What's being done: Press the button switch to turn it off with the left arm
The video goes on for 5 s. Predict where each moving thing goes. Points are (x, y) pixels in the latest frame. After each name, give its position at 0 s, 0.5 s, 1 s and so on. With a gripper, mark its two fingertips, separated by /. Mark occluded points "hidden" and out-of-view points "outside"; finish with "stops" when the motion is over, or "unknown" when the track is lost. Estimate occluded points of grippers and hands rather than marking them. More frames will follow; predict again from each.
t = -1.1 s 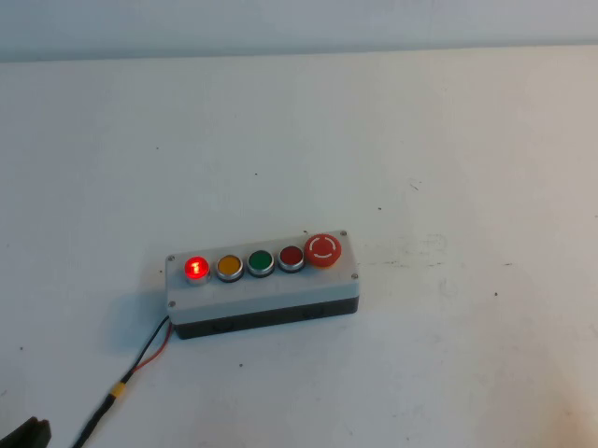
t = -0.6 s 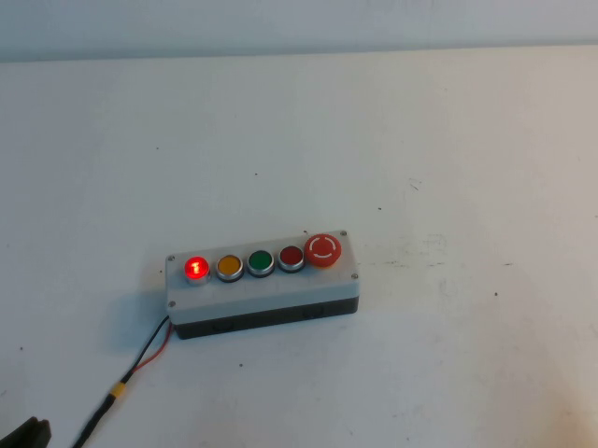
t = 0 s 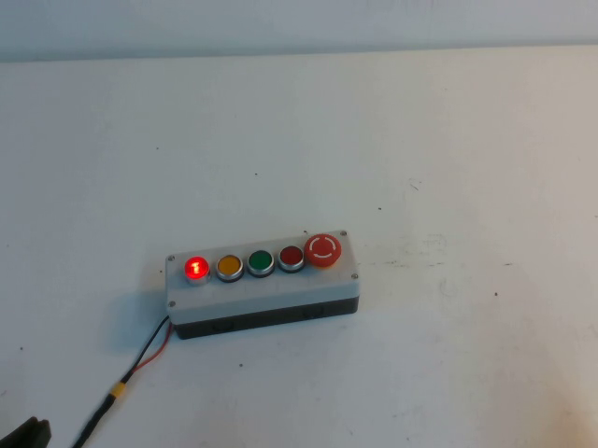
robot's left gripper: (43, 429)/(43, 429) (46, 391)/(46, 391) (45, 364)/(45, 364) (99, 331)/(99, 331) (190, 267)/(190, 267) (197, 265)/(197, 265) (200, 261)/(200, 261) (202, 262)/(202, 262) (162, 197)/(162, 197) (83, 288)/(83, 288) (65, 290)/(65, 290)

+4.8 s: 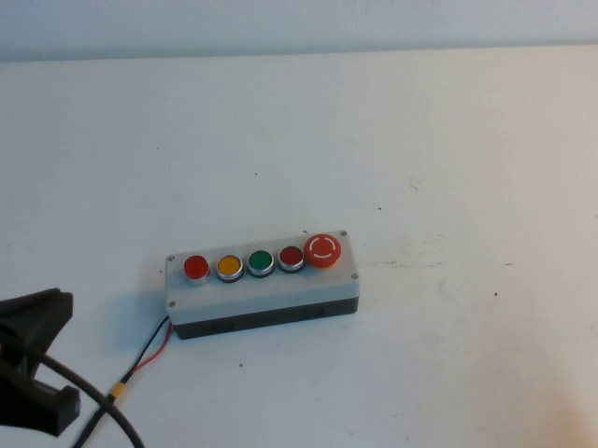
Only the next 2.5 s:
robot's left gripper: (67, 305)/(67, 305) (4, 296)/(4, 296) (6, 378)/(6, 378) (34, 426)/(34, 426) stops

